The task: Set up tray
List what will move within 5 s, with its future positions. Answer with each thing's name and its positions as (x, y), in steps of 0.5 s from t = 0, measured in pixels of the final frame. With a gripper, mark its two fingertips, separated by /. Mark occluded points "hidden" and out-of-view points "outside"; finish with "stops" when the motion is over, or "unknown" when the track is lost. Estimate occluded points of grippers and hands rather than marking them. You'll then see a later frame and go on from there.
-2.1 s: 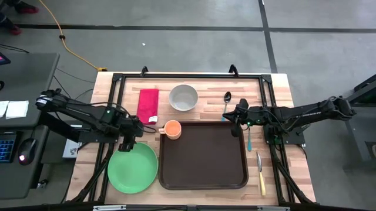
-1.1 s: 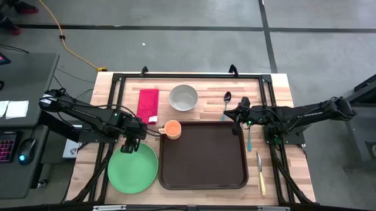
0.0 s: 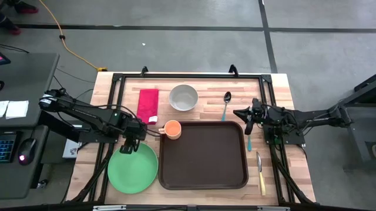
green plate: (133, 168) (133, 168) (133, 168) (133, 168) (133, 168) (133, 166) (133, 167) (132, 169) (132, 171) (136, 172) (138, 175)
robot's left gripper: (139, 139)/(137, 146) (140, 140)/(137, 146) (142, 141)/(139, 148) (143, 142)/(140, 148) (143, 141)/(140, 148) (143, 140)/(142, 143) (141, 143)/(141, 143) (139, 146)/(139, 146) (139, 146)/(139, 146) (141, 145)/(141, 145) (143, 147)/(143, 147)

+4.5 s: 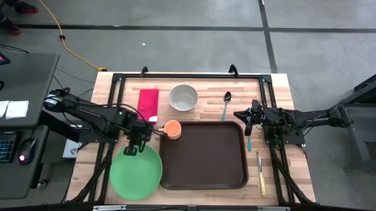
green plate: (136, 172) (138, 175) (143, 176) (161, 177) (184, 178) (198, 174) (205, 167) (206, 163) (208, 160) stops
robot's left gripper: (141, 145)/(141, 145) (143, 147)/(143, 147) (147, 148)/(147, 148) (160, 150)/(160, 150) (177, 151)/(177, 152) (185, 149)/(185, 149) (186, 148)/(186, 148) (185, 147)/(185, 147) (184, 146)/(184, 146) (187, 148)/(187, 148) (186, 148)/(186, 148)
robot's right gripper: (233, 114)/(233, 114) (233, 117)/(233, 117) (237, 117)/(237, 117) (241, 120)/(241, 120) (241, 122)/(241, 122) stops

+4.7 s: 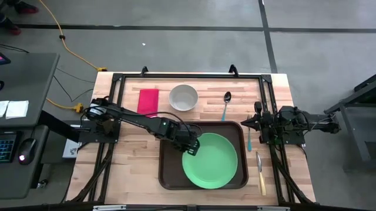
green plate: (210, 161) (208, 159) (207, 157) (205, 155) (204, 156) (203, 156) (202, 156) (201, 158) (200, 159) stops
robot's left gripper: (187, 149)/(187, 149) (184, 147)/(184, 147) (182, 146)/(183, 146) (182, 145)/(182, 145) (183, 145)/(183, 145) (181, 145)/(181, 145) (181, 144)/(181, 144) (180, 147)/(180, 147) (178, 147)/(178, 147) stops

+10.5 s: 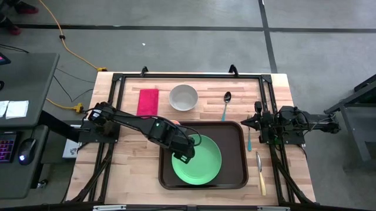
robot's left gripper: (175, 149)/(181, 152) (167, 134)/(173, 138) (171, 106)/(175, 110) (166, 89)/(170, 94) (161, 81)/(166, 85) (162, 80)/(167, 84) (162, 85)/(166, 88) (166, 86)/(170, 89) (167, 89)/(172, 92) (168, 90)/(172, 93) (168, 95)/(172, 98)

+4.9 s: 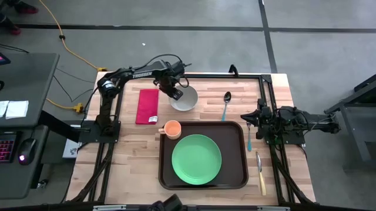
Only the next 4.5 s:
grey bowl: (183, 97) (183, 99) (183, 100) (183, 101) (185, 98) (188, 94) (191, 92) (193, 101) (196, 110) (198, 123)
robot's left gripper: (168, 94)/(172, 97) (169, 95)/(173, 98) (171, 95)/(173, 96) (173, 94)/(174, 94) (176, 91)/(176, 91) (179, 82)/(179, 82) (182, 83)/(182, 84) (185, 94)/(185, 94) (188, 101)/(189, 101) (190, 112)/(190, 112)

